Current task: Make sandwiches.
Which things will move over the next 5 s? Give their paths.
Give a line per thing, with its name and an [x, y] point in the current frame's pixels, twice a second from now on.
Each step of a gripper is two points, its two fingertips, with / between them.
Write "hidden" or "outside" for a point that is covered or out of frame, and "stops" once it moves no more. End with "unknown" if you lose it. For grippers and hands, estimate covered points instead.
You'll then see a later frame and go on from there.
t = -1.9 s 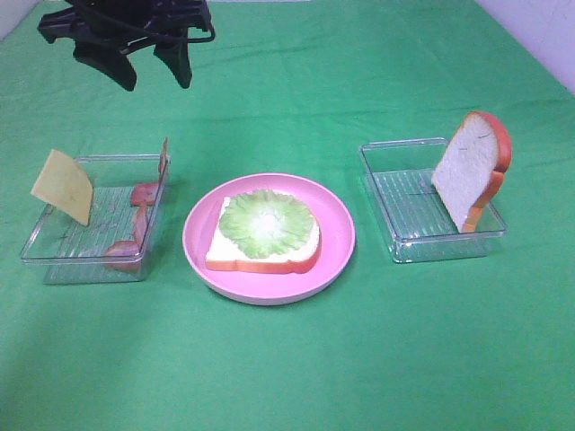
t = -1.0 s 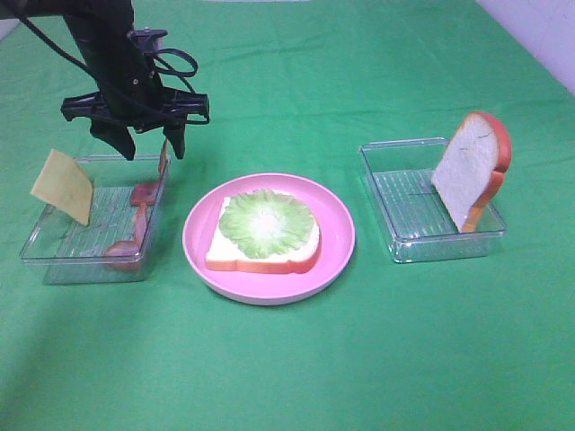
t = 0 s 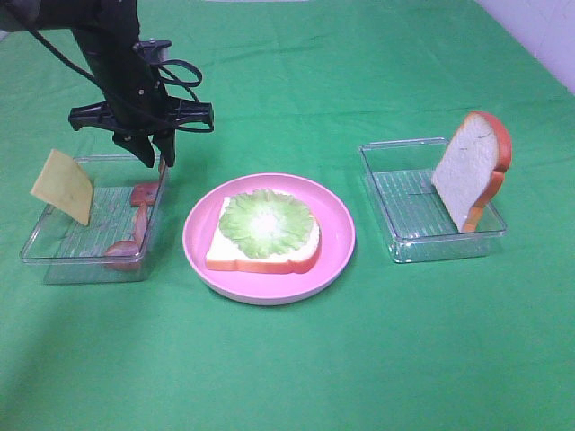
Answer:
bacon strip: [153, 182] [155, 176] [156, 170] [231, 110] [295, 119] [303, 156] [312, 193] [298, 208] [287, 204] [285, 211] [285, 212]
left gripper: [150, 167]/[171, 167] [154, 154]/[168, 154] [158, 141]/[165, 141] [212, 87]/[218, 85] [287, 92]/[294, 87] [293, 131]/[300, 126] [299, 170]/[307, 165] [271, 188]/[278, 185] [256, 188]/[262, 187] [242, 187]/[265, 188] [223, 155]/[262, 158]

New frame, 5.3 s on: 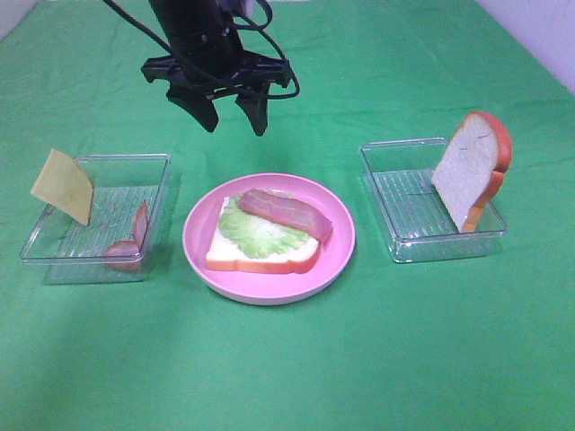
bacon strip: [131, 241] [131, 241] [131, 241] [131, 241] [131, 241] [131, 241] [131, 241] [143, 216] [206, 176] [294, 175] [309, 206]
left gripper: [211, 132]/[260, 136] [159, 137]/[215, 142] [130, 165]/[190, 169] [114, 203]/[175, 207] [106, 232]/[164, 235] [120, 234]/[155, 235] [129, 234]/[142, 234] [141, 206]/[149, 205] [201, 159]/[209, 156] [286, 157]/[294, 150] [290, 189]/[299, 182]

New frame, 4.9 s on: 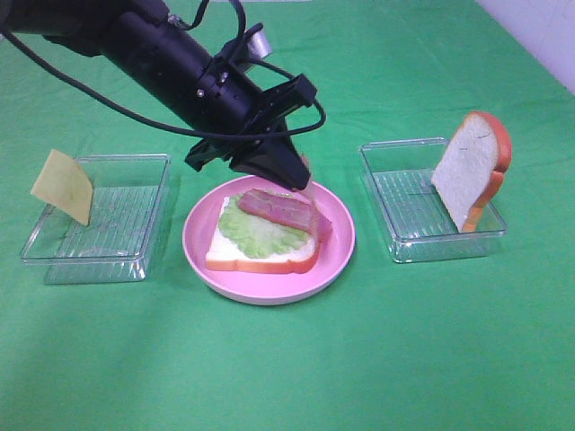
bacon strip: [311, 205] [303, 208] [296, 212] [288, 215] [280, 219] [273, 222] [265, 226] [258, 230] stops
left gripper: [300, 189]/[308, 182] [263, 187]/[275, 180] [226, 185]/[243, 178] [189, 182]/[210, 176] [153, 180]/[177, 173] [116, 177]/[145, 171] [79, 175]/[112, 169] [42, 172]/[79, 167] [37, 170]/[62, 167] [44, 166]/[55, 164] [33, 160]/[63, 156]

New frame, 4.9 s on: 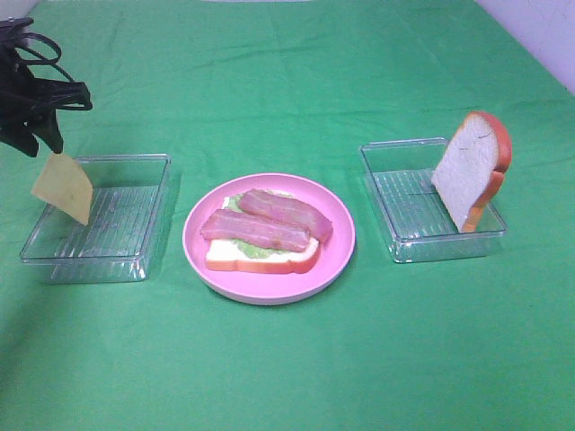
yellow cheese slice: [64, 187] [64, 187] [64, 188] [65, 188] [67, 187] [77, 174] [131, 139] [256, 133] [312, 197] [296, 203] [281, 209]
left gripper: [33, 156]/[59, 153] [33, 171]/[74, 167] [42, 175]/[76, 172] [56, 169]/[71, 167] [64, 165]/[70, 164] [78, 148]/[84, 146] [131, 114]/[136, 110] [253, 108]/[258, 102] [304, 177]/[309, 171] [272, 174]/[295, 168] [241, 171]/[280, 165]

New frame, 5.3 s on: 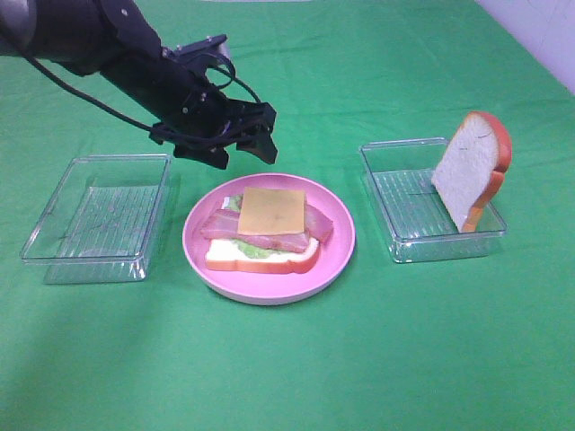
white bread slice: [472, 171] [472, 171] [472, 171] [472, 171] [472, 171] [472, 171] [472, 171] [468, 167] [445, 122] [345, 118] [275, 168]
left gripper: [224, 169]/[272, 163] [138, 93]/[198, 98] [48, 33]/[120, 45] outside outside outside outside outside outside outside outside
right gripper: outside outside outside outside [505, 141]/[559, 148] [455, 106]/[528, 103] [466, 119]/[529, 124] [465, 140]/[505, 145] [461, 100]/[482, 104] [365, 97]/[386, 107] [296, 150]/[315, 163]

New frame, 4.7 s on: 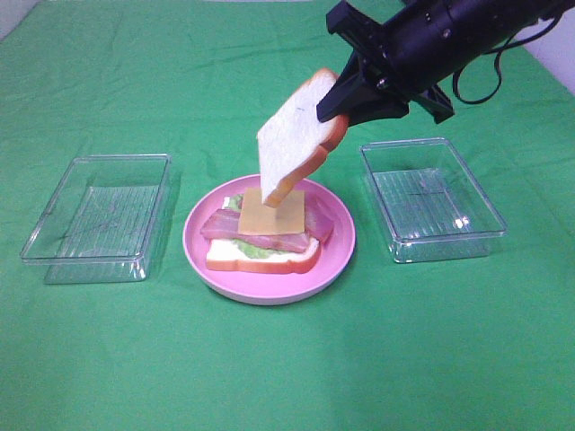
white bread slice: [300, 136] [262, 184] [262, 197] [264, 207] [268, 214] [273, 218] stops
right gripper: [319, 118]/[340, 128] [284, 166]/[303, 181] [272, 167]/[305, 200] [262, 168]/[309, 218] [275, 192]/[322, 228] [315, 192]/[372, 207] [417, 179]/[475, 176] [568, 297]/[573, 305] outside outside outside

